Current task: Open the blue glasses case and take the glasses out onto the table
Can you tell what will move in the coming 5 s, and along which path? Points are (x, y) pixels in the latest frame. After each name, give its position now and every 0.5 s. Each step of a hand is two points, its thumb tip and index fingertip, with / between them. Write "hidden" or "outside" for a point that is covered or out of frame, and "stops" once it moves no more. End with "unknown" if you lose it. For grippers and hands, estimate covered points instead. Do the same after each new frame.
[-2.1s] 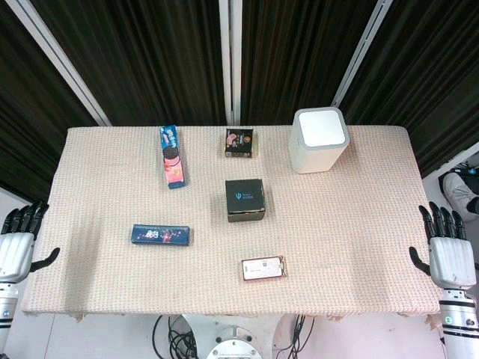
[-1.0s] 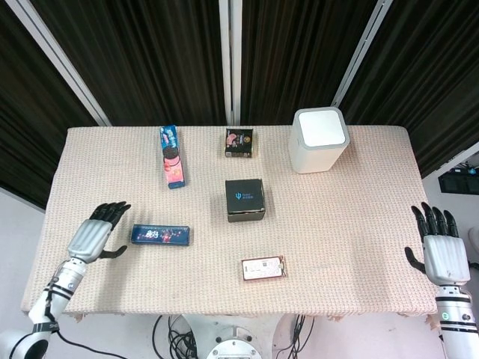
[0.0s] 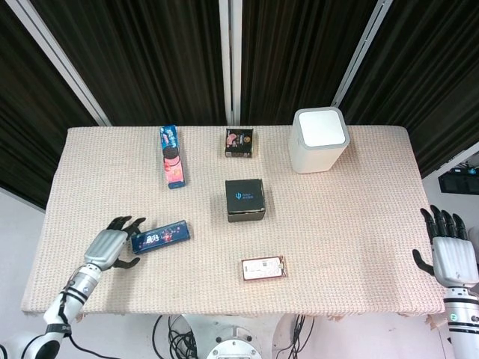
left robot hand: (138, 259)/(144, 218) (150, 253)/(155, 210) (165, 248)/(171, 209) (168, 245)/(173, 207) (168, 244)/(173, 207) (166, 244)/(170, 207) (162, 245)/(167, 205) (159, 239)/(161, 203) (153, 225)/(151, 193) (146, 225)/(145, 189) (146, 250)/(153, 209)
right robot hand: (415, 251)/(421, 209) (419, 245)/(429, 203) (427, 239)/(439, 198) (428, 240)/(440, 199) (428, 240)/(439, 199) (427, 241)/(437, 200) (426, 242)/(436, 201) stops

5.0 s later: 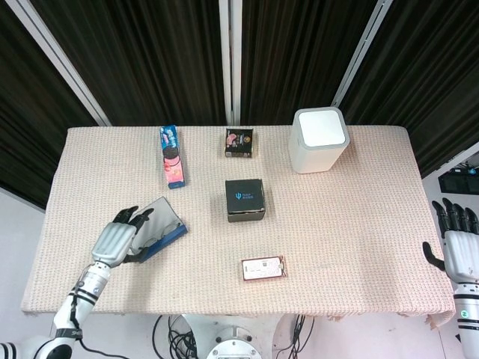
blue glasses case: (154, 230) (154, 230) (154, 232) (152, 242) (155, 250) (154, 250) (153, 252) (147, 261) (142, 269) (146, 276) (148, 279)
thin-framed glasses: (160, 237) (160, 237) (160, 238) (161, 243) (166, 248) (165, 248) (164, 249) (154, 251) (146, 255) (144, 261) (144, 264)
left robot hand: (146, 250)/(153, 209) (135, 261)/(142, 225) (136, 272)/(145, 236) (150, 287)/(162, 251) (165, 277)/(178, 240) (172, 258)/(186, 221) (172, 251)/(184, 215) (155, 245)/(162, 209) (137, 248)/(144, 214) (131, 259)/(140, 222) (139, 264)/(148, 223)

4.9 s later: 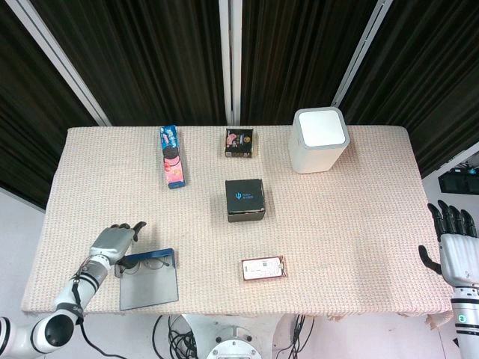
blue glasses case: (148, 279) (148, 279) (148, 279) (148, 279) (150, 279) (153, 278) (159, 270) (158, 258) (158, 251) (160, 250) (165, 250)
thin-framed glasses: (144, 264) (144, 264) (144, 264) (144, 264) (145, 264) (147, 266) (149, 260) (149, 250) (151, 244) (154, 243) (159, 243)
left robot hand: (136, 264)/(145, 224) (150, 263)/(157, 223) (150, 262)/(157, 226) (151, 260)/(158, 226) (152, 259)/(160, 227) (153, 259)/(162, 227) (154, 253)/(162, 221) (153, 242)/(164, 212) (156, 237)/(171, 210) (161, 236)/(177, 211) (165, 236)/(180, 210)

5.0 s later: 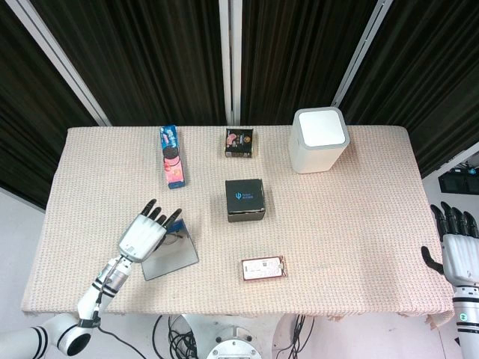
blue glasses case: (165, 250) (171, 253) (168, 242) (168, 241) (162, 239) (162, 239) (162, 239) (162, 239) (162, 239) (162, 241) (162, 245)
thin-framed glasses: (159, 243) (163, 245) (164, 244) (169, 260) (171, 259) (171, 259) (171, 259) (171, 259) (171, 260) (171, 262) (168, 263)
left robot hand: (165, 236)/(180, 210) (165, 240)/(177, 208) (169, 233)/(186, 209) (169, 230)/(186, 208) (159, 221)/(175, 189) (162, 230)/(168, 194) (161, 260)/(165, 231) (174, 266)/(177, 236) (177, 266)/(182, 240) (181, 268)/(183, 251) (183, 268)/(184, 254)

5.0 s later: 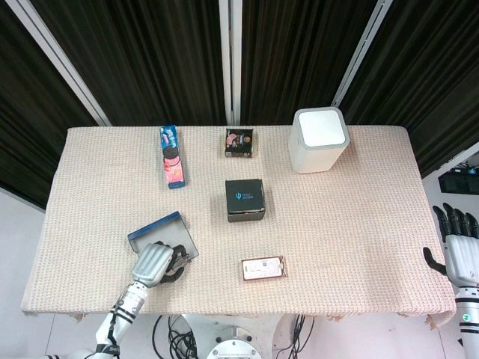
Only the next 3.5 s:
thin-framed glasses: (168, 263) (175, 256) (205, 252) (219, 243) (227, 239) (240, 231) stops
left robot hand: (183, 268)/(184, 254) (189, 259)/(191, 244) (220, 255)/(221, 242) (233, 244)/(233, 232) (239, 242)/(240, 226) (233, 247)/(234, 215) (193, 243)/(199, 213) (118, 235)/(119, 197)
right robot hand: (425, 248)/(434, 207) (427, 248)/(436, 206) (428, 249)/(438, 207) (432, 249)/(442, 207) (435, 250)/(447, 208) (433, 249)/(445, 207) (425, 248)/(435, 206) (420, 248)/(428, 206)

